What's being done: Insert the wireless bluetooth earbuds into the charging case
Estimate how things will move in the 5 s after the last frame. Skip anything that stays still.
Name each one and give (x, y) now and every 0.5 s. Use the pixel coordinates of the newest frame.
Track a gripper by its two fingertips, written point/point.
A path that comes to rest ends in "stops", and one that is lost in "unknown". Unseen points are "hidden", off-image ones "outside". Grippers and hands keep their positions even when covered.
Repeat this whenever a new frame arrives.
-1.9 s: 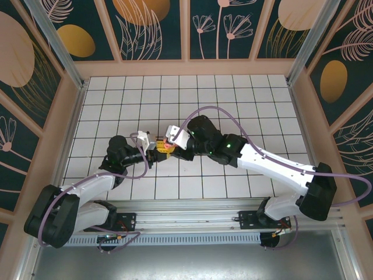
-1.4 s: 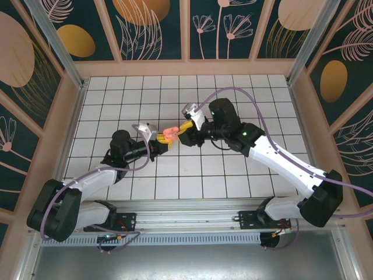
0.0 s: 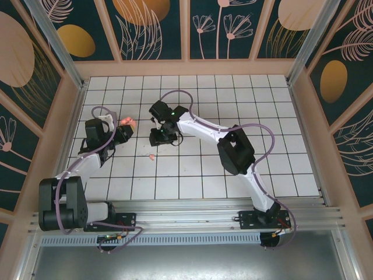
pink charging case: (128, 124) (128, 125) (128, 125) (128, 125) (128, 125) (128, 125) (128, 124) (135, 123) (144, 123) (156, 128) (162, 127)
robot's left gripper: (129, 129)/(132, 128) (130, 130)/(132, 129) (130, 130)/(132, 129) (130, 130)/(132, 129) (130, 130)/(132, 129) (130, 130)/(132, 129) (130, 130)/(132, 129) (137, 125)/(139, 125) (145, 128)/(147, 129) (158, 132)/(160, 134) (164, 131)/(166, 133)
robot's right gripper: (154, 144)/(161, 143) (152, 153)/(158, 152) (150, 155)/(157, 153) (148, 155)/(154, 153) (149, 156)/(155, 154) (149, 156)/(155, 155) (150, 155)/(154, 154) (159, 151)/(163, 150) (169, 136)/(173, 135) (174, 124)/(178, 124) (166, 120)/(169, 119)

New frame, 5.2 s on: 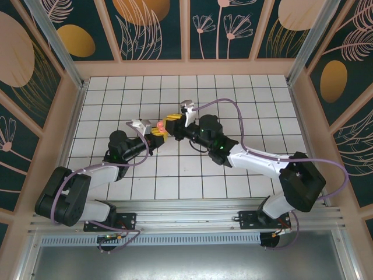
pink charging case: (163, 127) (163, 126) (163, 126) (162, 126) (161, 125) (162, 126) (164, 128) (166, 130) (172, 135) (174, 136) (181, 129)
robot's left gripper: (165, 131)/(167, 133) (166, 130)/(168, 132) (165, 130)/(167, 132) (165, 130)/(167, 132) (164, 129)/(166, 131) (164, 130)/(166, 132) (165, 132)/(167, 134) (167, 134)/(169, 137) (173, 137)/(174, 140) (174, 137)/(175, 140) (179, 134)/(181, 134)
robot's right gripper: (165, 119)/(168, 117) (161, 123)/(165, 121) (162, 124)/(165, 122) (162, 123)/(165, 121) (161, 123)/(164, 120) (161, 125)/(164, 122) (162, 129)/(166, 125) (164, 132)/(171, 124) (174, 127)/(180, 120) (177, 136)/(181, 130) (207, 121)/(216, 121)

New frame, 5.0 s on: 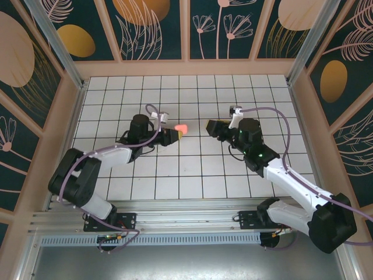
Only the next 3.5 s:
pink charging case: (181, 129) (189, 130) (196, 131) stops
robot's left gripper: (179, 134)/(181, 134) (190, 127)/(192, 126) (191, 134)/(195, 132) (178, 129)/(186, 126) (107, 107)/(126, 98) (93, 134)/(113, 124) (94, 137)/(115, 131) (94, 131)/(115, 125)
robot's right gripper: (208, 121)/(217, 122) (214, 127)/(223, 129) (218, 127)/(227, 128) (218, 130)/(233, 132) (240, 118)/(259, 125) (257, 125)/(276, 131) (255, 130)/(274, 135) (250, 127)/(269, 129)

